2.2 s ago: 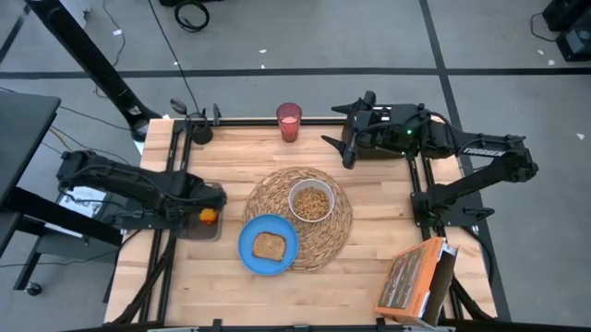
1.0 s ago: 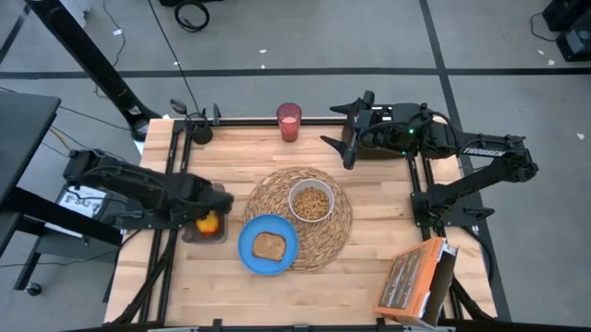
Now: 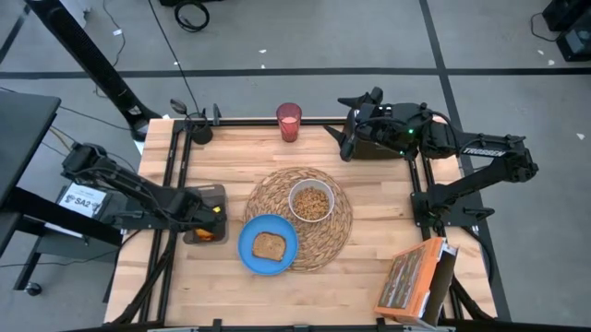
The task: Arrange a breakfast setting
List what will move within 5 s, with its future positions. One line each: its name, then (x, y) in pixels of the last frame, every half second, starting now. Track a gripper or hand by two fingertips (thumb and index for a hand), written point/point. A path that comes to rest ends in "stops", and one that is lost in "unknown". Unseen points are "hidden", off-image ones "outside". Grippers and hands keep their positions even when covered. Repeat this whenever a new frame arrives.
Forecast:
red and yellow apple: (205, 227) (204, 226) (206, 221) (211, 192) (255, 167) (272, 169) (275, 178) (275, 181) stops
robot's left gripper: (196, 226)/(216, 221) (196, 224)/(217, 219) (197, 228)/(217, 223) (209, 193)/(227, 192) (253, 158)/(268, 168) (273, 159)/(285, 172) (277, 169)/(289, 182) (275, 171)/(287, 184) stops
robot's right gripper: (322, 124)/(337, 99) (322, 127)/(337, 101) (323, 129)/(337, 103) (328, 138)/(337, 109) (331, 176)/(332, 144) (327, 162)/(334, 133) (323, 164)/(331, 136) stops

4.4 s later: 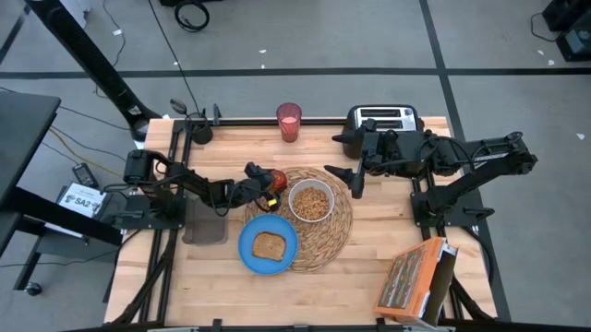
robot's left gripper: (277, 173)/(287, 187) (276, 171)/(288, 188) (273, 170)/(286, 187) (273, 171)/(286, 187) (274, 172)/(286, 188) (272, 167)/(285, 182) (270, 162)/(284, 177) (265, 140)/(275, 157) (233, 119)/(241, 135) stops
robot's right gripper: (323, 166)/(331, 138) (323, 165)/(331, 138) (323, 166)/(331, 139) (322, 166)/(330, 140) (322, 165)/(329, 139) (322, 165)/(329, 139) (321, 157)/(329, 133) (299, 131)/(309, 109) (283, 128)/(288, 111) (287, 133)/(289, 122) (288, 130)/(288, 129)

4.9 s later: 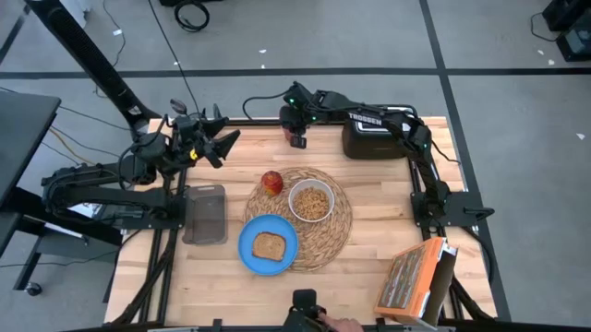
translucent red cup: (292, 124) (311, 137) (330, 150) stops
hand on the left: outside outside outside outside outside outside outside outside (183, 294)/(164, 291) (182, 278)/(164, 273) (169, 286)/(153, 277)
robot's left gripper: (231, 119)/(240, 131) (227, 121)/(236, 134) (232, 128)/(241, 143) (232, 133)/(244, 149) (230, 134)/(242, 149) (229, 136)/(241, 151) (198, 135)/(219, 137) (193, 115)/(211, 108) (176, 96)/(193, 87) (180, 86)/(195, 79) (166, 87)/(183, 88)
robot's right gripper: (287, 130)/(287, 126) (306, 136)/(307, 135) (330, 159)/(330, 158) (323, 157)/(324, 157) (323, 159)/(325, 157) (321, 158)/(325, 152) (303, 135)/(308, 127) (305, 113)/(309, 102) (328, 113)/(331, 101) (337, 108)/(340, 97) (332, 103)/(335, 92)

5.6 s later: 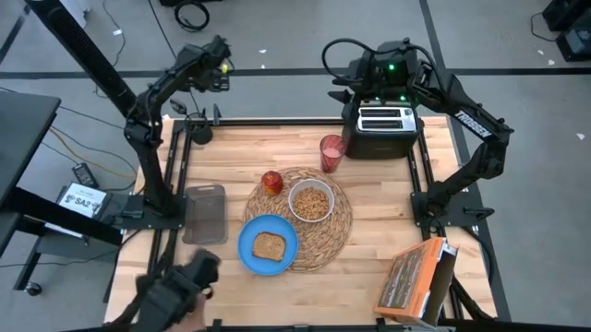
hand on the left: (207, 291)/(191, 287) (223, 325)/(211, 311) (209, 310)/(196, 297) (204, 303)/(190, 292) stops
robot's left gripper: (190, 90)/(208, 90) (190, 112)/(203, 102) (184, 120)/(194, 109) (182, 124)/(191, 113) (182, 122)/(191, 111) (181, 122)/(191, 111) (185, 123)/(194, 114) (185, 121)/(194, 113) stops

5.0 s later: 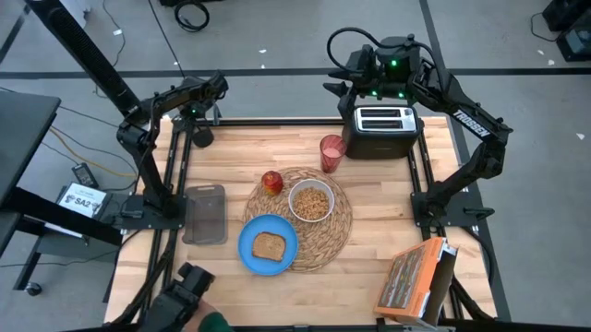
black spoon: (189, 121) (192, 119) (192, 116) (192, 107) (199, 102) (219, 109) (242, 123) (255, 128) (259, 124) (260, 119) (263, 107)
hand on the left: (201, 301)/(189, 290) (205, 305)/(193, 294) (208, 315)/(192, 303) outside outside outside outside outside outside outside outside
robot's left gripper: (187, 118)/(190, 115) (191, 117)/(192, 117) (191, 113)/(191, 113) (185, 99)/(185, 99) (195, 87)/(195, 87) (222, 112)/(222, 112) (248, 125)/(248, 126) (253, 118)/(253, 119) (259, 113)/(259, 113) (259, 112)/(259, 112) (259, 102)/(259, 103)
robot's right gripper: (322, 85)/(327, 75) (321, 84)/(326, 73) (325, 82)/(329, 72) (323, 89)/(327, 78) (299, 116)/(300, 106) (282, 175)/(284, 165) (289, 169)/(292, 155) (293, 151)/(295, 137) (296, 140)/(296, 131) (294, 133)/(294, 128) (293, 131)/(293, 130)

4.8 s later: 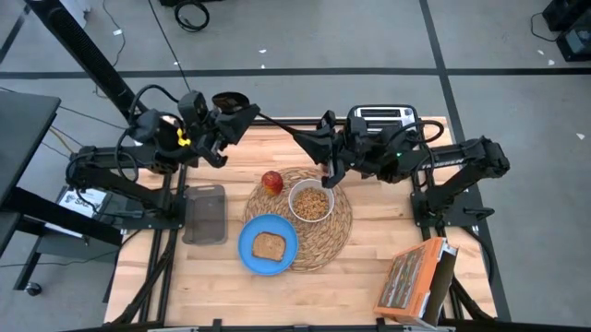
black spoon: (260, 115) (269, 95) (270, 99) (269, 113) (264, 125) (247, 124) (247, 114) (243, 122) (244, 129) (283, 179) (284, 176)
robot's left gripper: (259, 106)/(258, 107) (262, 102)/(261, 106) (231, 108)/(234, 119) (233, 128)/(235, 139) (255, 122)/(252, 138) (229, 105)/(225, 121) (226, 100)/(223, 115) (219, 94)/(218, 99) (231, 106)/(231, 106) (280, 156)/(280, 156) (281, 153)/(281, 153)
robot's right gripper: (293, 132)/(293, 131) (299, 122)/(299, 121) (336, 132)/(336, 131) (359, 138)/(360, 137) (293, 150)/(294, 149) (282, 142)/(282, 142) (281, 137)/(281, 136) (278, 140)/(279, 138) (285, 159)/(290, 150) (280, 167)/(287, 158) (277, 162)/(281, 156)

